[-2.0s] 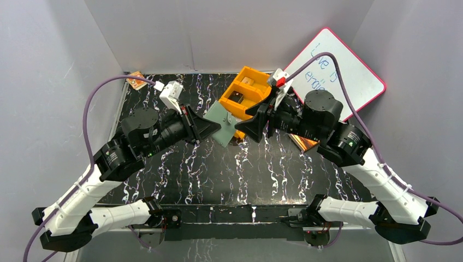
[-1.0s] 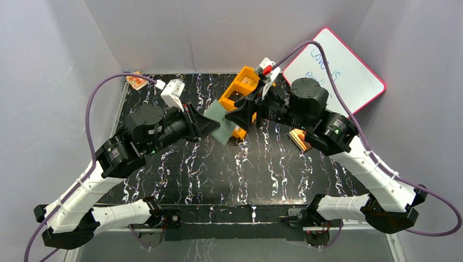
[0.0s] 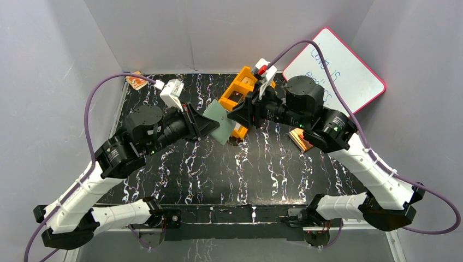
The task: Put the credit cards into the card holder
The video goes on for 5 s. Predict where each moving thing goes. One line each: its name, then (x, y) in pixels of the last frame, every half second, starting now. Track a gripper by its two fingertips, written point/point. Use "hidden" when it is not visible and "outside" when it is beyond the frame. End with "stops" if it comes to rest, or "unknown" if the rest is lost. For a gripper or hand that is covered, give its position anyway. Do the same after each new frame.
robot's right gripper: (227, 114)/(232, 109) (228, 114)/(233, 108) (227, 114)/(231, 110) (227, 113)/(229, 111) (228, 112)/(228, 112) (228, 113)/(228, 113) (225, 114)/(225, 114) (223, 115)/(223, 115) stops

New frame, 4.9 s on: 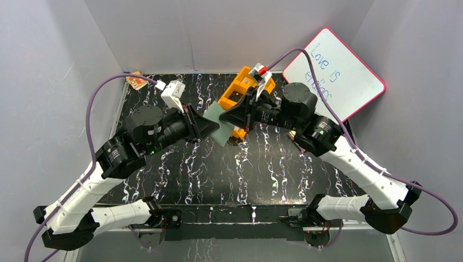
green card holder: (218, 124) (219, 122) (220, 120) (220, 119) (221, 117) (221, 115) (220, 111) (219, 109) (217, 111) stops
robot's left gripper: (217, 124)/(219, 124) (217, 122)/(219, 122) (218, 120)/(220, 120) (219, 118)/(221, 118) (220, 115)/(221, 115) (221, 113)/(223, 113) (221, 109)/(223, 109) (205, 101)/(207, 101) (214, 109)/(217, 109) (214, 113)/(217, 112) (214, 113)/(217, 113)
robot's right gripper: (219, 116)/(219, 116) (220, 114)/(220, 114) (222, 112)/(222, 112) (223, 112)/(223, 112) (223, 110)/(223, 110) (223, 111)/(223, 111) (223, 113)/(223, 113) (231, 122)/(237, 114) (228, 115)/(240, 101) (221, 114)/(232, 103) (224, 106)/(230, 100)

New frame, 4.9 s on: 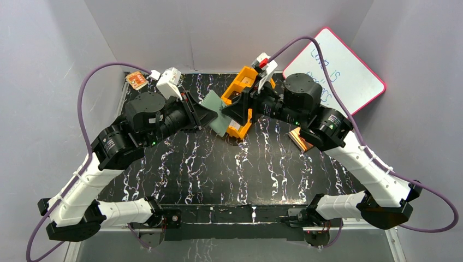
green card holder: (216, 113) (216, 113) (216, 113) (216, 113) (217, 115) (219, 116) (220, 118) (220, 117) (222, 117) (219, 139) (211, 170)
robot's left gripper: (214, 113)/(217, 113) (214, 113)/(217, 113) (214, 113)/(217, 113) (214, 113)/(217, 113) (216, 115)/(219, 115) (217, 117)/(220, 117) (219, 119)/(222, 120) (221, 118)/(223, 118) (223, 117)/(226, 117) (222, 121)/(224, 121) (210, 160)/(213, 160)
robot's right gripper: (222, 109)/(231, 100) (222, 108)/(231, 99) (224, 107)/(227, 104) (226, 105)/(226, 105) (225, 110)/(225, 110) (223, 113)/(223, 113) (225, 115)/(225, 115) (224, 114)/(224, 114) (224, 114)/(224, 114) (223, 128)/(230, 118) (241, 143)/(255, 129)

